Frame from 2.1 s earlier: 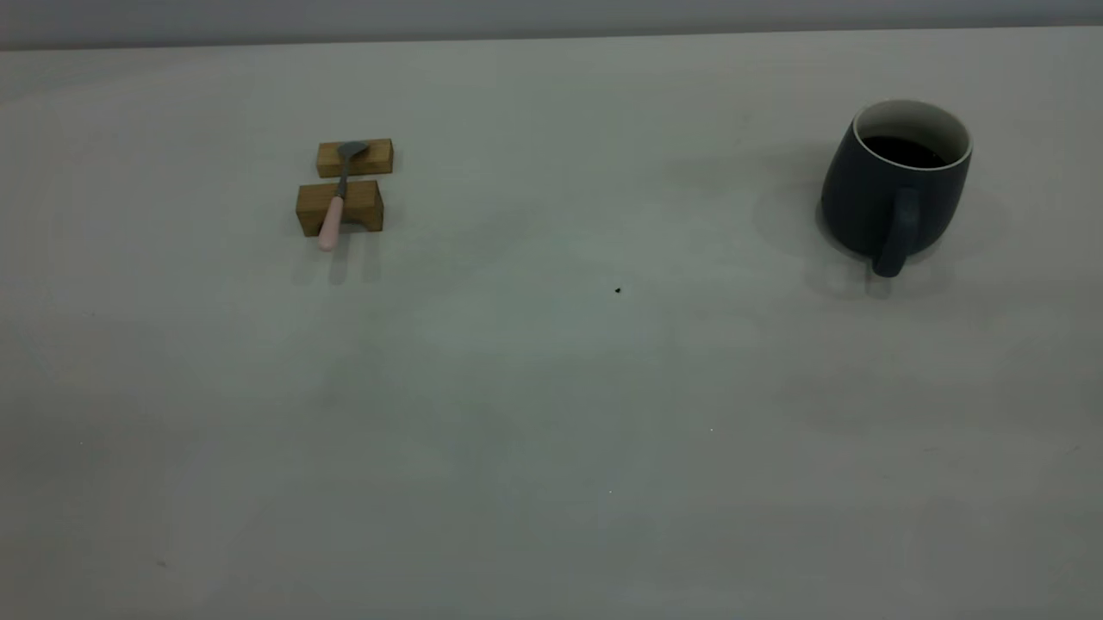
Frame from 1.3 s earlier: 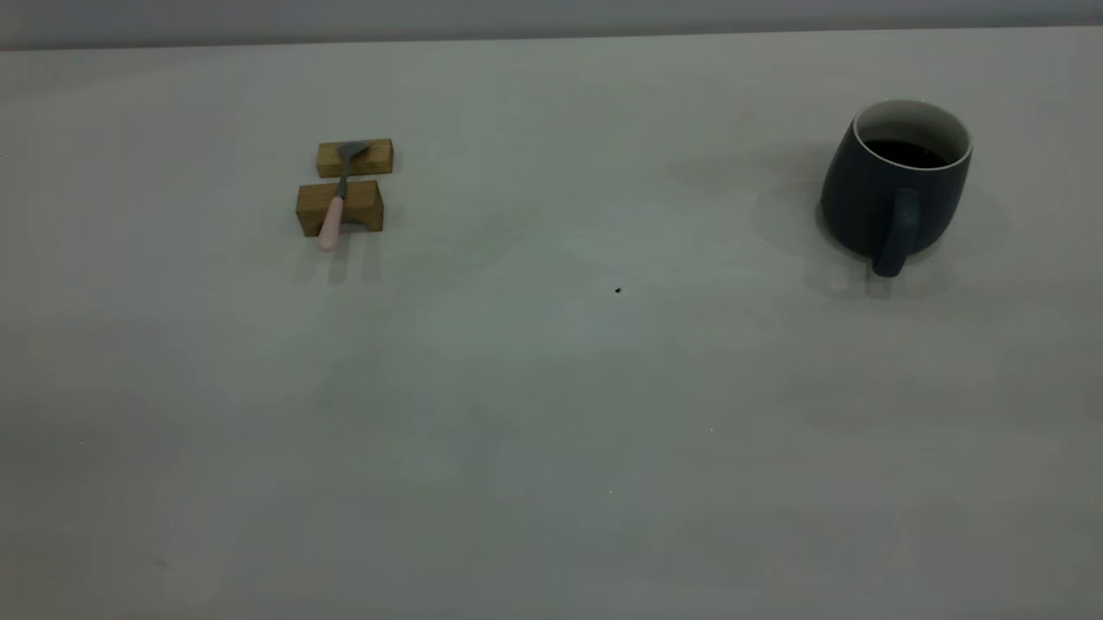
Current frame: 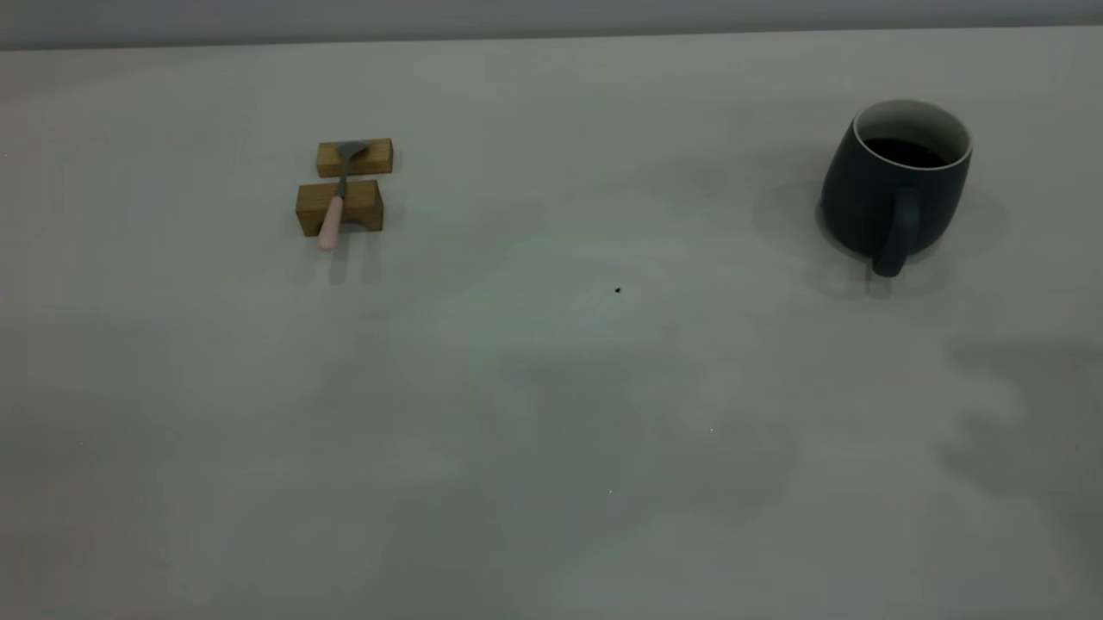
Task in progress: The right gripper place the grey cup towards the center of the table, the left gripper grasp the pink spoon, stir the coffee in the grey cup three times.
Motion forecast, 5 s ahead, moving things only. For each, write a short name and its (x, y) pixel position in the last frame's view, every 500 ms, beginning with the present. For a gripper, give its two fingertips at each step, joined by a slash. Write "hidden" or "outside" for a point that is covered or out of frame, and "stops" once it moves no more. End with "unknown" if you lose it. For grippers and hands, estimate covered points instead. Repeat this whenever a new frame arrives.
grey cup: (894, 183) (894, 183) (894, 183) (894, 183) (890, 181) (815, 192) (698, 205) (626, 214) (598, 219) stops
robot's right gripper: outside (913, 162)/(1027, 151) (831, 223)/(929, 215) (877, 224)/(969, 214) (888, 234)/(924, 231) (843, 239)/(864, 235) (711, 244)/(731, 238) (644, 260)/(664, 253) (605, 280)/(677, 253) (696, 30)/outside outside

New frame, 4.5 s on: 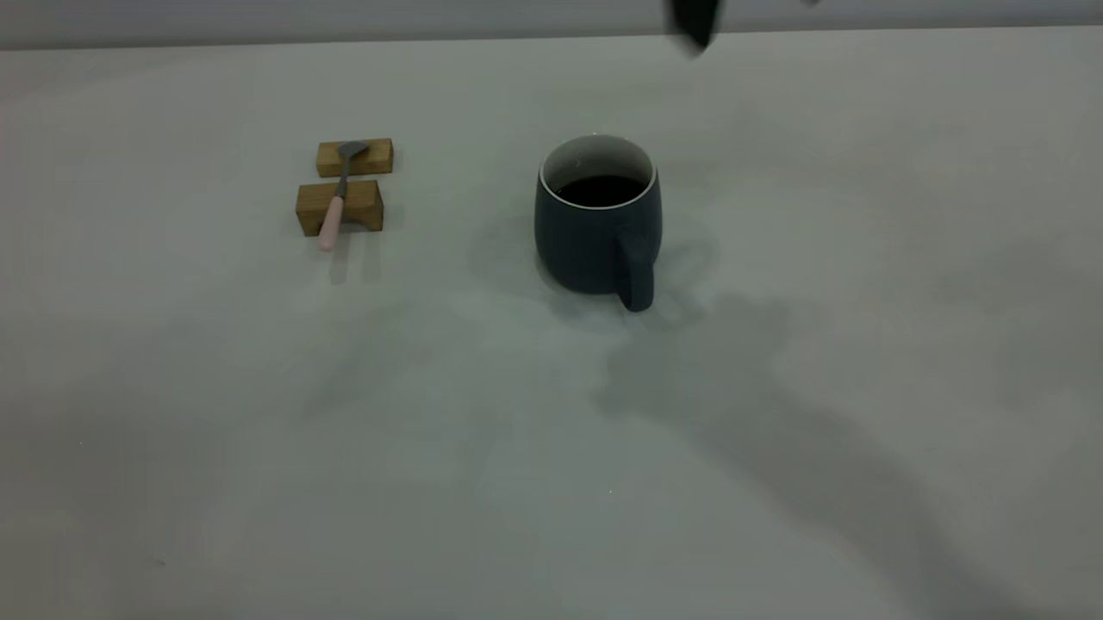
robot's left gripper: outside outside outside outside outside outside outside outside outside (188, 186)/(283, 177) (286, 227)/(365, 219)
robot's right gripper: (685, 43)/outside outside outside outside outside outside outside outside stops

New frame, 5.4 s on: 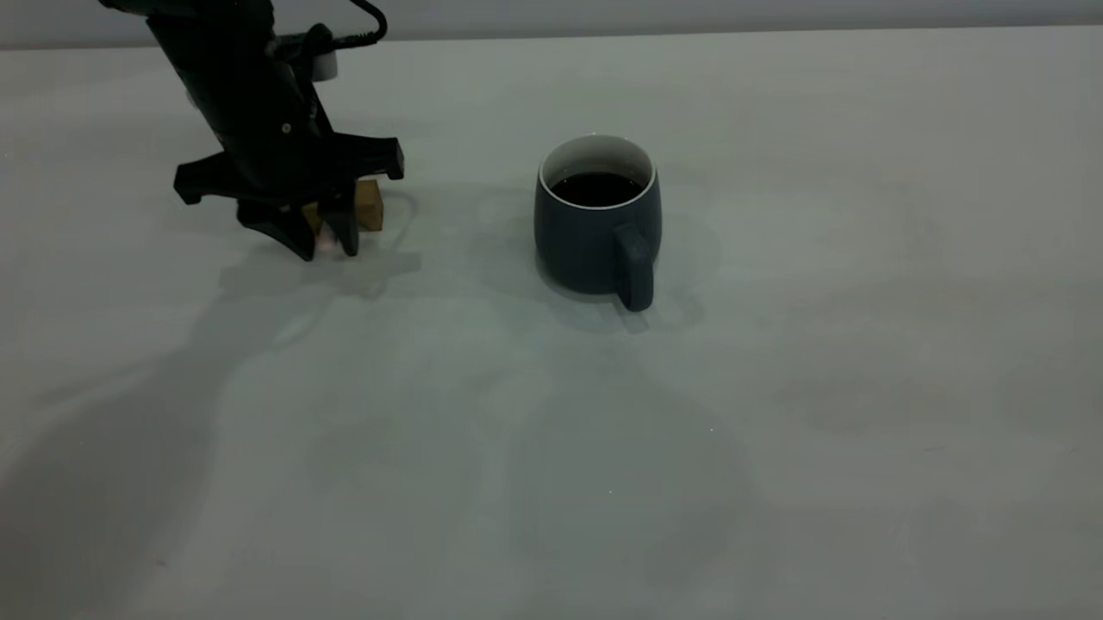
pink-handled spoon: (340, 196) (323, 77) (495, 17) (558, 88) (602, 128) (606, 150) (630, 135) (596, 157) (631, 158) (587, 164) (618, 181)
robot's left gripper: (312, 251)/(360, 246) (327, 135)/(347, 126) outside outside (644, 82)/(640, 70) (662, 95)/(657, 88) (676, 70)/(672, 59) (648, 105)/(645, 93) (680, 112)/(678, 102) (638, 122)/(638, 108) (562, 148)/(590, 103)

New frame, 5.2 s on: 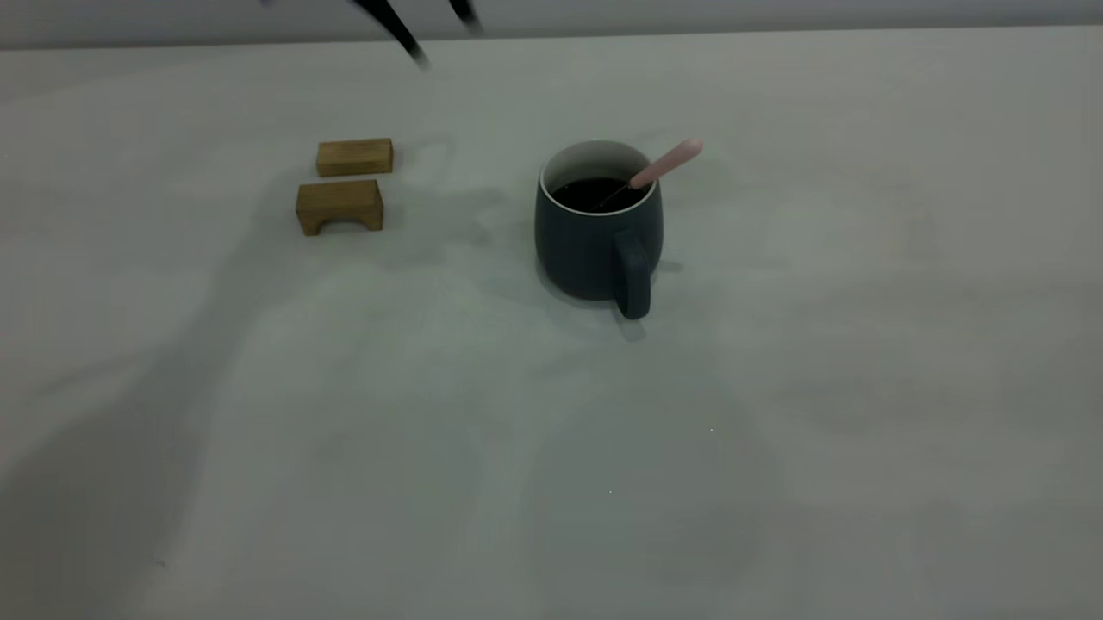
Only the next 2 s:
robot's left gripper: (423, 59)/(478, 23) outside outside outside outside

